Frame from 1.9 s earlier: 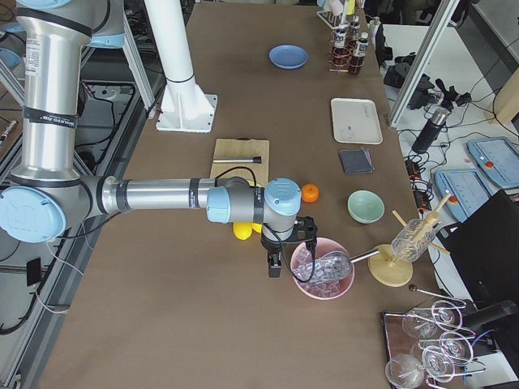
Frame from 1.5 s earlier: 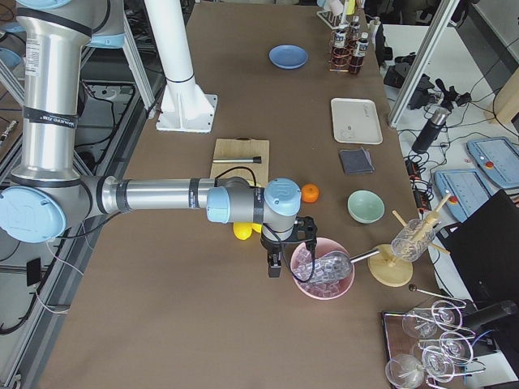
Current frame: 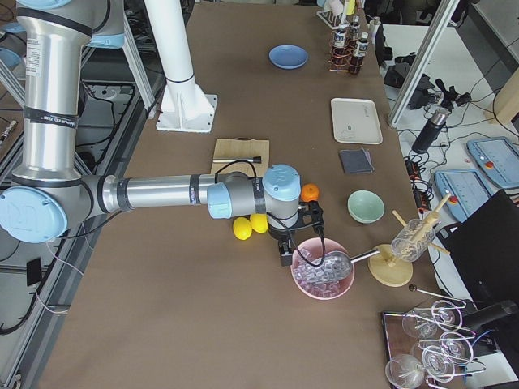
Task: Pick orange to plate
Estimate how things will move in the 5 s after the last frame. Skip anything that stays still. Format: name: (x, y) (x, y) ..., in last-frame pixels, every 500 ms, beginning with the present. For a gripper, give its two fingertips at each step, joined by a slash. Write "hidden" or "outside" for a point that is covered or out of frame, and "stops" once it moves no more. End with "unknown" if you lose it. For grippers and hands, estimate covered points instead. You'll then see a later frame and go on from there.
blue plate: (288, 57) (288, 57) (288, 57) (288, 57) (286, 57) (283, 58) (291, 65) (297, 76) (293, 95) (289, 114) (289, 114)
left gripper: outside outside outside (295, 49)/(295, 45) (292, 49)/(292, 46) (289, 49)/(289, 47) (293, 56)/(293, 54) (296, 68)/(296, 66) (292, 85)/(292, 83) (287, 102)/(287, 100) (293, 96)/(293, 91)
right gripper: (287, 265)/(286, 251) (290, 247)/(289, 234) (292, 230)/(291, 218) (295, 214)/(294, 202) stops

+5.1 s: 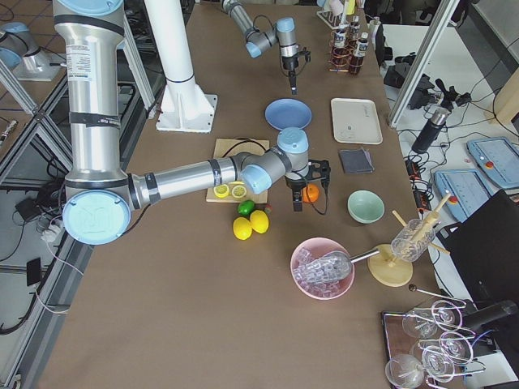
orange: (310, 193) (310, 193) (310, 193) (310, 193) (310, 193) (310, 193) (310, 193) (309, 185) (307, 160) (304, 135) (296, 124)
left gripper: (294, 95)/(294, 89) (299, 54)/(298, 49) (303, 14)/(303, 9) outside outside outside outside outside outside outside outside
right gripper: (298, 211)/(297, 200) (306, 211)/(305, 200) (314, 211)/(314, 200) (316, 208)/(316, 197) (318, 204)/(318, 194) (319, 201)/(319, 191) (315, 202)/(315, 191) (311, 195)/(311, 184) (307, 169)/(308, 158) (303, 142)/(304, 132) (294, 131)/(297, 123)

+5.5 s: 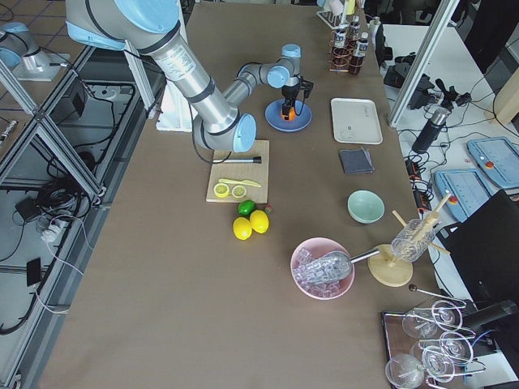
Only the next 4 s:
right gripper: (285, 120)/(289, 113) (302, 138)/(305, 130) (318, 157)/(321, 148) (331, 180)/(334, 170) (317, 245)/(319, 233) (300, 295)/(300, 280) (286, 306)/(287, 291) (285, 308)/(285, 292) (283, 309)/(284, 294)

